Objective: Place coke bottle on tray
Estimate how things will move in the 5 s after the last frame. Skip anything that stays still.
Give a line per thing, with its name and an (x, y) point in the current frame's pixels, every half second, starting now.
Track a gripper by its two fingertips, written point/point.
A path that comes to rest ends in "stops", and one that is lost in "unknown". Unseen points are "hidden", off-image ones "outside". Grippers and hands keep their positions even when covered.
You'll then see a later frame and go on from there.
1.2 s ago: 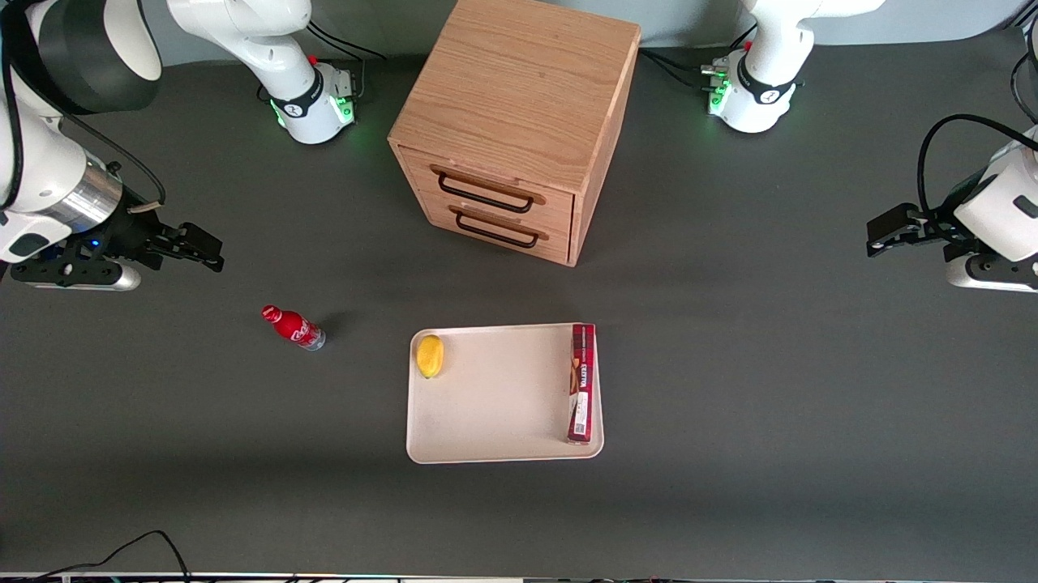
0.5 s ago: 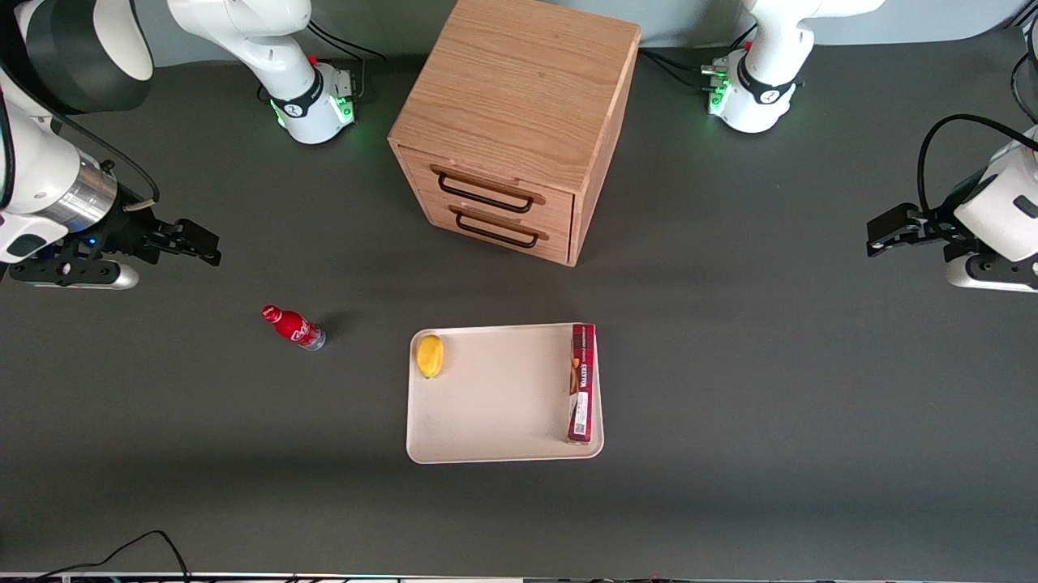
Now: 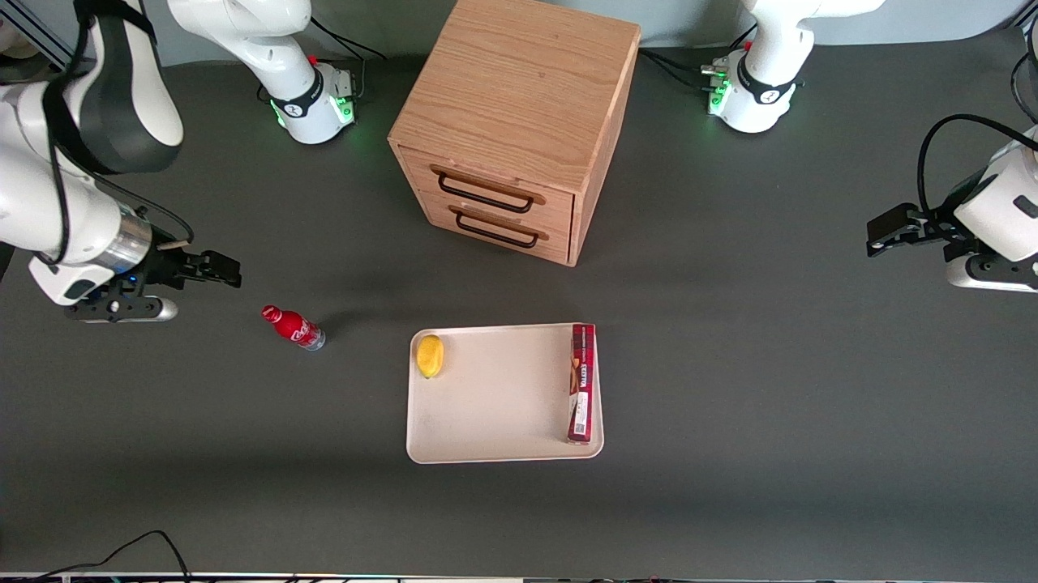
red coke bottle: (295, 329) (295, 329) (295, 329) (295, 329) (286, 323) (252, 303) (210, 282) (300, 322) (386, 403) (425, 431) (434, 426)
gripper: (186, 284)/(239, 283) (230, 305)/(277, 303) (247, 311)/(283, 309) (262, 318)/(281, 317) (263, 317)/(278, 317) (204, 282)/(223, 281) (160, 266)/(180, 267) (261, 314)/(280, 317) (366, 392)/(384, 398) (403, 416)/(419, 421) (415, 414)/(431, 419)

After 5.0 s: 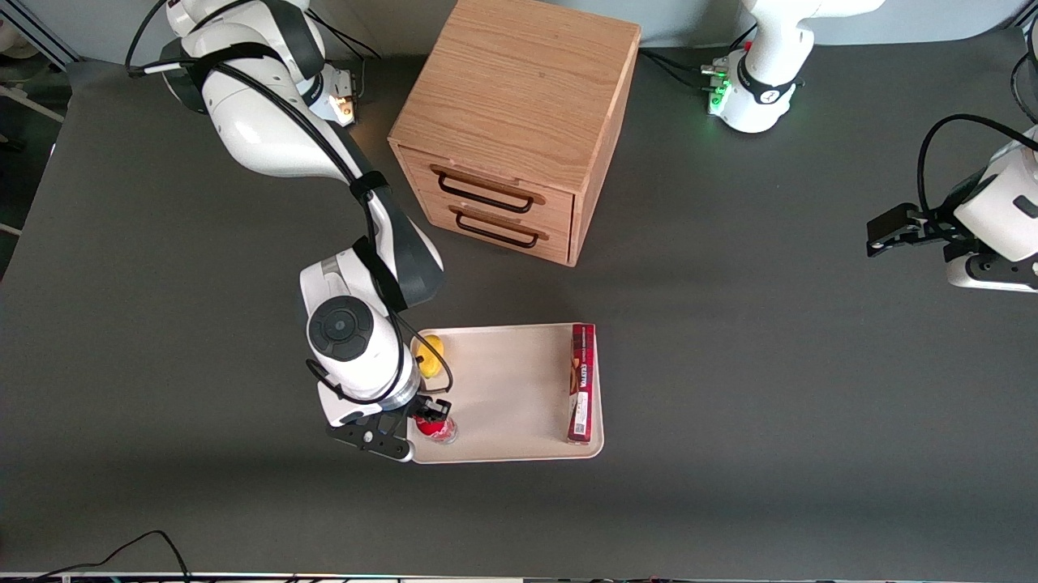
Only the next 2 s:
gripper: (415, 414)/(431, 419) (400, 410)/(441, 424) (353, 365)/(405, 381) (243, 285)/(299, 292) (163, 243)/(220, 246)

